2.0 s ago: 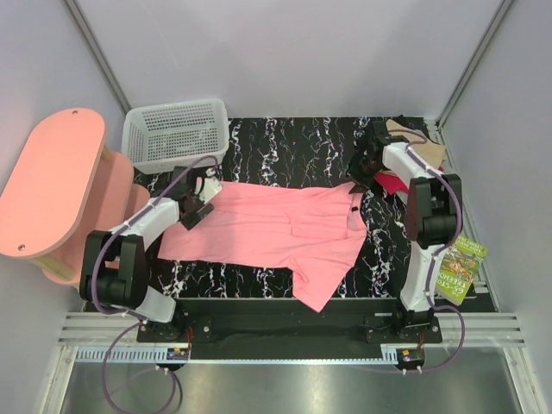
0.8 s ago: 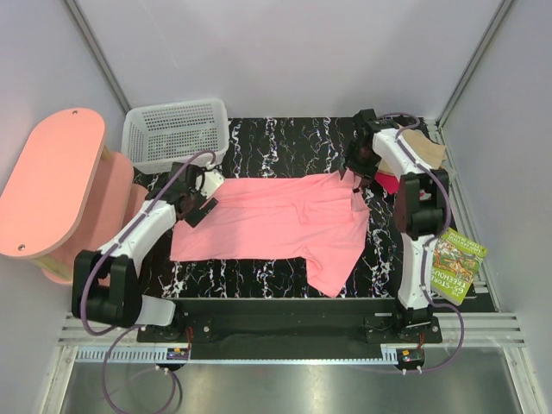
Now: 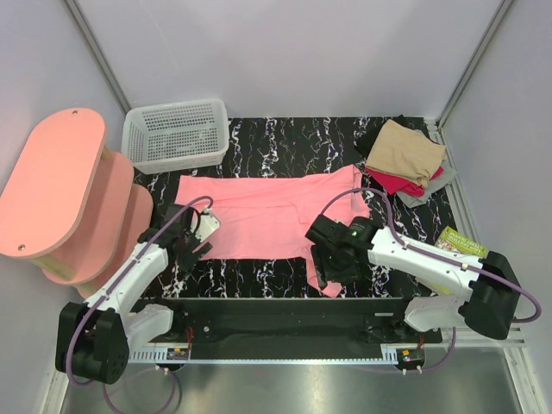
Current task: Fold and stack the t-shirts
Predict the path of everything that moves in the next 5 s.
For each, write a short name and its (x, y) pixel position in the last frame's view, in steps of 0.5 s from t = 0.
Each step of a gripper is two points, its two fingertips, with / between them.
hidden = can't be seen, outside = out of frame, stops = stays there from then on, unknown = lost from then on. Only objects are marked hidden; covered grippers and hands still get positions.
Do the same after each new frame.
robot's left gripper: (169, 240)/(186, 260) (168, 247)/(184, 266) (168, 239)/(183, 257) (170, 238)/(182, 252) (177, 245)/(179, 247) (177, 252)/(177, 252) (175, 251)/(175, 251) (170, 248)/(170, 248) (173, 241)/(173, 241) (173, 207)/(174, 208) (168, 201)/(180, 218)
robot's right gripper: (322, 287)/(341, 284) (329, 293)/(349, 290) (327, 297)/(346, 294) (326, 296)/(338, 294) (329, 295)/(329, 295) (343, 294)/(343, 294) (350, 293)/(350, 293) (352, 286)/(352, 286) (344, 259)/(344, 259) (354, 212)/(354, 212) (345, 195)/(345, 195)

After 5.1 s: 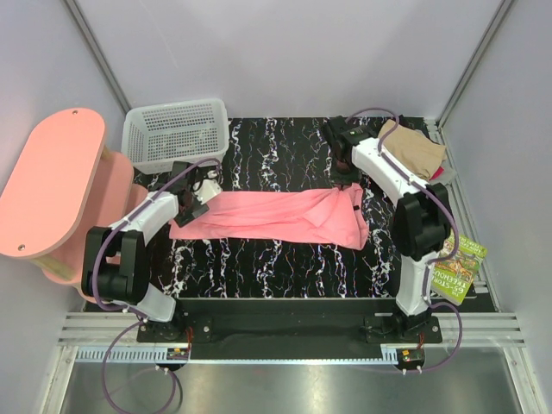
robot's left gripper: (167, 202)/(179, 219) (167, 196)/(179, 214) (181, 217)/(192, 234) (182, 211)/(194, 227) (181, 211)/(193, 227) (177, 211)/(189, 227) stops
robot's right gripper: (343, 188)/(343, 188) (339, 161)/(358, 164) (311, 209)/(327, 210) (308, 215)/(317, 216) (306, 204)/(310, 204) (310, 203)/(321, 203) (314, 208)/(321, 208) (317, 210)/(317, 210) (308, 201)/(323, 201) (312, 210)/(328, 202) (308, 213)/(318, 204)

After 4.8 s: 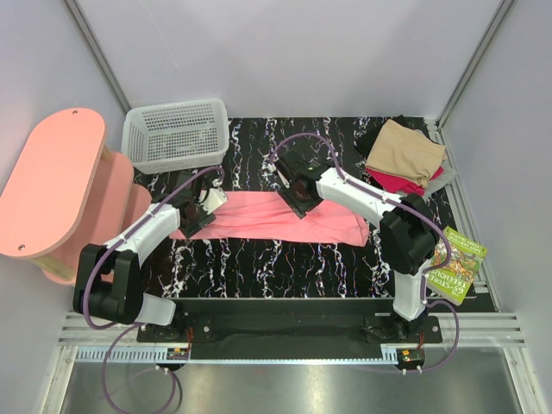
robot's right gripper: (304, 214)/(316, 203) (309, 215)/(318, 207) (312, 214)/(315, 212) (311, 201)/(311, 201) (308, 191)/(308, 191) (300, 197)/(316, 184) (269, 201)/(282, 196) (243, 227)/(254, 226) (236, 220)/(245, 220) (234, 217)/(243, 218) (242, 206)/(251, 208)

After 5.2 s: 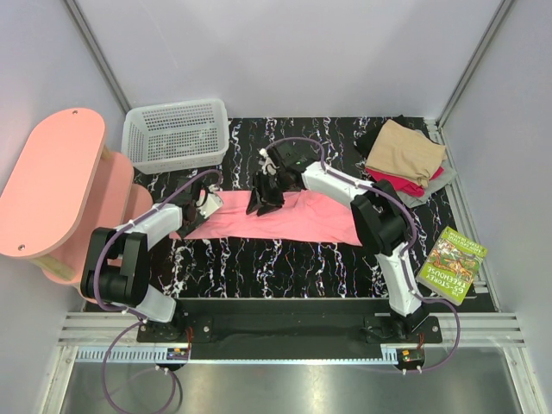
pink t-shirt: (276, 216) (276, 216) (276, 216) (274, 214) (271, 215) (268, 216) (268, 215) (267, 212) (262, 201) (257, 199) (255, 200)
robot's left gripper: (174, 223)/(180, 231) (176, 225)/(181, 232) (175, 230)/(180, 236) (174, 232)/(178, 237) (169, 237)/(173, 242) (186, 196)/(191, 204) (201, 212)/(205, 220) (181, 221)/(185, 227) (180, 226)/(184, 232) (208, 260)/(211, 267) (210, 210)/(215, 217)
robot's right gripper: (248, 213)/(257, 214) (250, 221)/(258, 223) (245, 216)/(253, 218) (244, 204)/(252, 206) (270, 184)/(280, 187) (312, 220)/(325, 224) (325, 219)/(345, 227) (325, 215)/(343, 223) (320, 184)/(335, 192) (315, 158)/(327, 168) (316, 141)/(328, 152)

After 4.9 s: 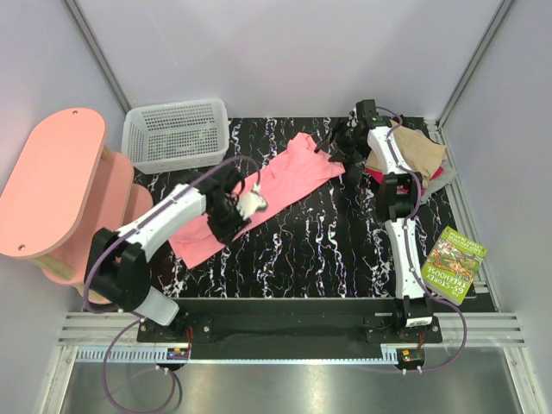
pink t-shirt: (255, 200) (255, 200) (255, 200) (260, 201) (269, 210) (279, 221) (282, 224) (282, 224) (282, 224) (283, 222) (285, 213)
robot's left gripper: (224, 238)/(228, 244) (190, 236)/(194, 242) (177, 229)/(182, 235) (189, 236)/(191, 243) (220, 255)/(220, 262) (242, 279)/(242, 285) (265, 204)/(267, 210) (214, 213)/(218, 218) (211, 225)/(216, 230) stops
robot's right gripper: (316, 149)/(328, 160) (300, 134)/(314, 144) (302, 167)/(315, 176) (308, 158)/(319, 169) (314, 146)/(323, 159) (310, 145)/(318, 158) (307, 143)/(322, 152) (286, 203)/(310, 199) (306, 177)/(323, 178) (293, 193)/(311, 193) (295, 167)/(311, 170)

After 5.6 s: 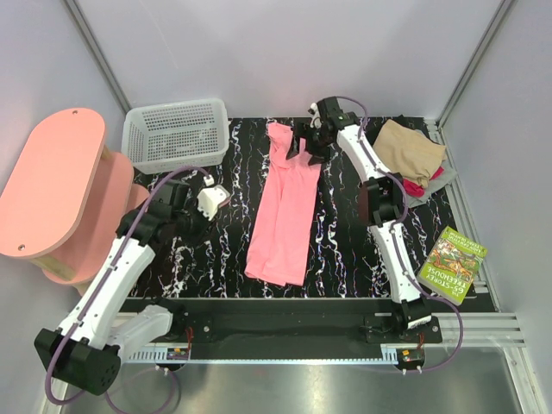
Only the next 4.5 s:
robot's left gripper: (205, 231)/(210, 236) (174, 218)/(197, 233) (144, 213)/(172, 219) (147, 217)/(171, 218) (148, 217)/(172, 218) (146, 214)/(171, 216) stops
robot's right gripper: (287, 158)/(307, 164) (240, 245)/(262, 223) (274, 281)/(290, 256) (264, 286)/(277, 264) (266, 286)/(278, 266) (266, 275)/(276, 261) (267, 275)/(275, 264) (264, 282)/(270, 275) (263, 284)/(271, 275) (261, 285)/(274, 270)

